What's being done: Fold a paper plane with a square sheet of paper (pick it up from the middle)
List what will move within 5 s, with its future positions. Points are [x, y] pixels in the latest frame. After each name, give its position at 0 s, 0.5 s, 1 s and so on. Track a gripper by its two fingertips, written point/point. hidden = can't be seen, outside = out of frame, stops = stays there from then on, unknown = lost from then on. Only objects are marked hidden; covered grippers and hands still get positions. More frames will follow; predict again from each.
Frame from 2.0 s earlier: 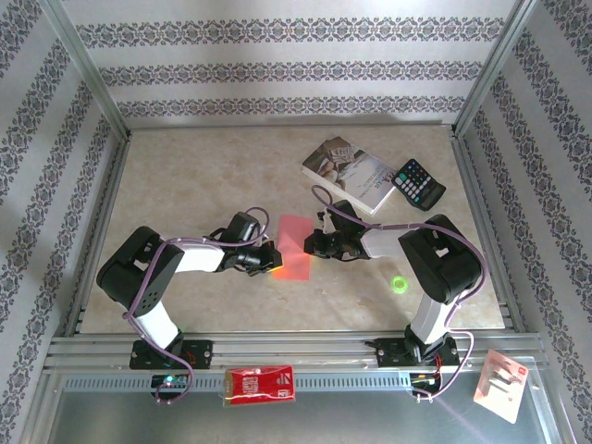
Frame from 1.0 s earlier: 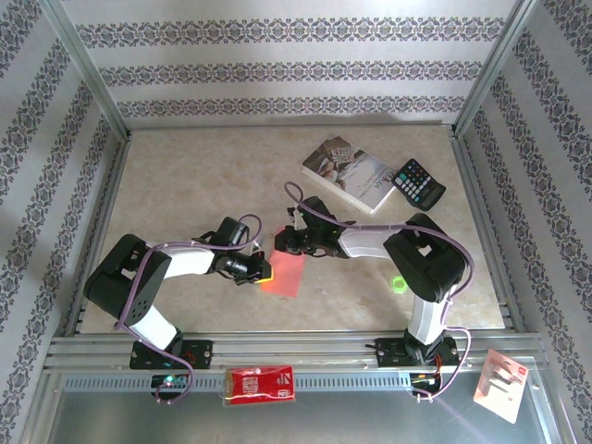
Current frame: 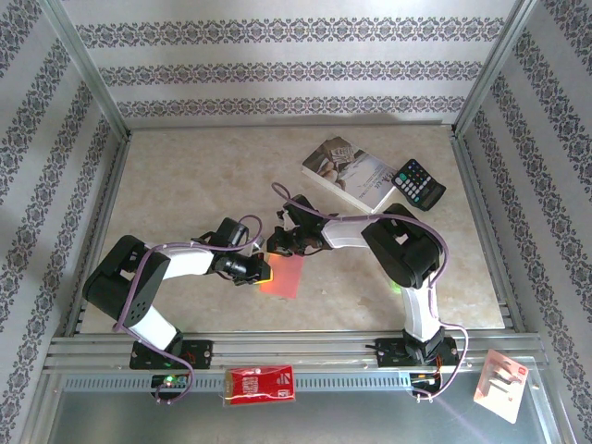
robot's left gripper: [271, 280]/[271, 280] [271, 280]/[271, 280] [271, 280]/[271, 280] [271, 280]/[271, 280] [271, 280]/[271, 280] [270, 280]/[270, 280] [268, 262]/[274, 260] [275, 255]/[275, 255] [274, 259]/[274, 259] [271, 272]/[271, 272] [269, 285]/[269, 285]
robot's right gripper: [269, 250]/[270, 250] [271, 240]/[271, 240] [277, 227]/[277, 227] [290, 213]/[290, 213] [278, 228]/[278, 228] [273, 240]/[273, 240] stops

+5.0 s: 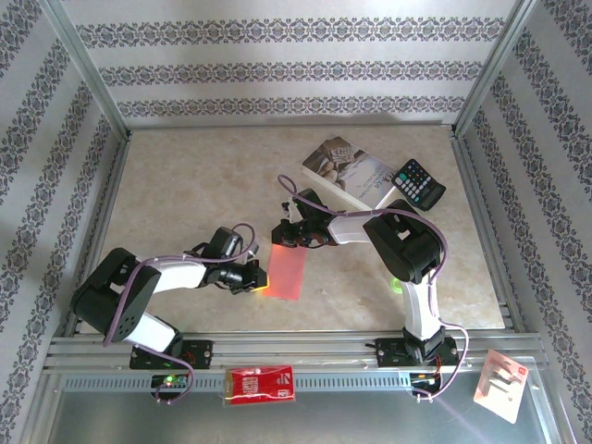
robot's left gripper: [269, 285]/[269, 285] [266, 294]/[266, 294] [254, 274]/[260, 272] [270, 246]/[276, 244] [284, 245]/[285, 245] [281, 245]/[281, 245] [276, 244]/[276, 244] stops
robot's right gripper: [273, 241]/[273, 241] [273, 241]/[273, 241] [270, 239]/[271, 239] [301, 233]/[307, 233] [299, 265]/[307, 266] [294, 278]/[303, 278] [296, 272]/[305, 273] [293, 281]/[302, 281] [292, 280]/[301, 280] [289, 276]/[298, 276] [294, 283]/[303, 283]

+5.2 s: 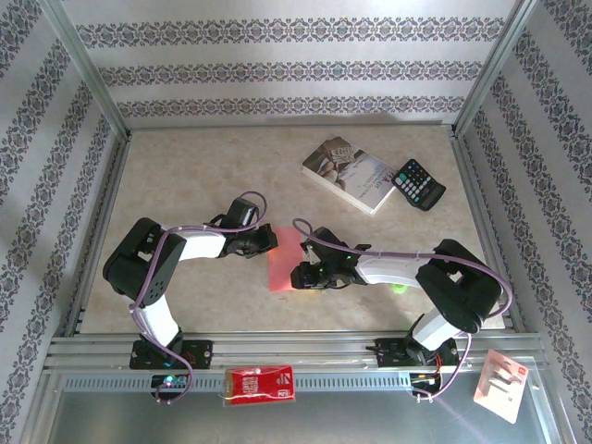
robot's right gripper: [294, 283]/[303, 283] [289, 279]/[298, 279] [287, 277]/[296, 277] [285, 275]/[295, 275] [285, 273]/[294, 273] [285, 274]/[295, 274] [286, 274]/[296, 274] [286, 274]/[296, 274] [287, 267]/[299, 268] [289, 256]/[298, 258] [296, 250]/[296, 250]

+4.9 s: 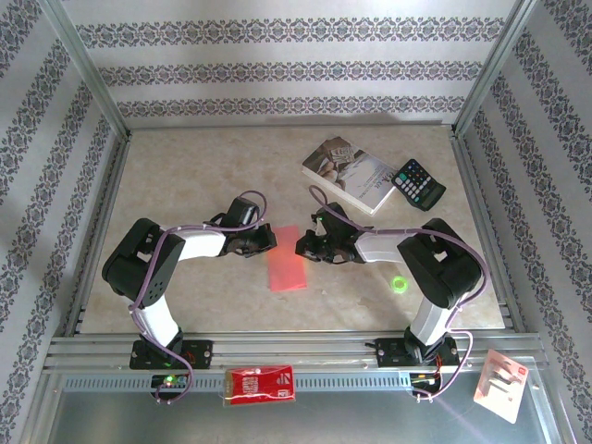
pink folded paper: [286, 258] [298, 256] [302, 260] [302, 261] [302, 261] [303, 263] [303, 265] stops
robot's left gripper: [275, 244]/[275, 244] [280, 242]/[293, 242] [300, 277]/[316, 296] [306, 273]/[313, 282] [311, 280]/[311, 280] [312, 282]/[312, 282] [312, 283]/[312, 283] [303, 276]/[303, 276] [297, 271]/[297, 271] [294, 270]/[294, 270] [292, 274]/[292, 274]
robot's right gripper: [296, 252]/[297, 252] [309, 250]/[309, 250] [312, 252]/[313, 253] [312, 254]/[312, 254] [312, 254]/[312, 255] [323, 241]/[330, 246] [306, 243]/[310, 245] [309, 250]/[312, 251] stops

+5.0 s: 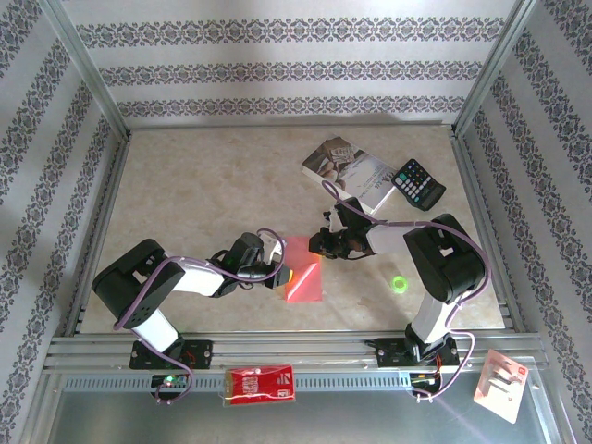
robot's right gripper: [308, 250]/[311, 251] [308, 250]/[311, 252] [308, 250]/[311, 252] [308, 250]/[311, 252] [308, 250]/[311, 252] [307, 250]/[311, 252] [305, 247]/[310, 249] [311, 243]/[315, 245] [305, 265]/[308, 266] [301, 266]/[304, 267] [299, 265]/[302, 266]

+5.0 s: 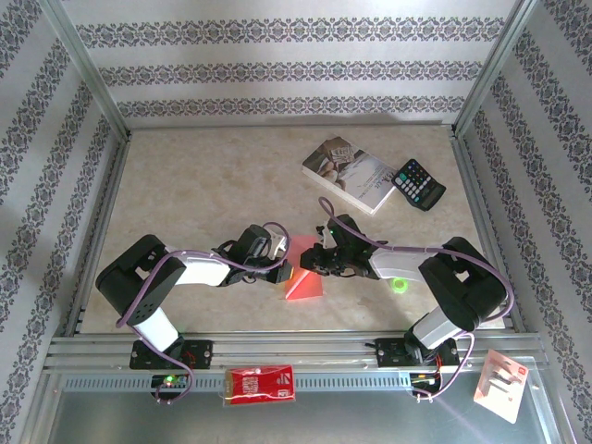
robot's right gripper: [299, 265]/[302, 266] [299, 269]/[302, 271] [288, 283]/[290, 284] [285, 286]/[287, 287] [286, 288]/[288, 289] [286, 289]/[288, 290] [286, 293]/[288, 293] [286, 298]/[288, 298] [288, 286]/[289, 286] [291, 291]/[291, 291] [291, 291]/[292, 291]

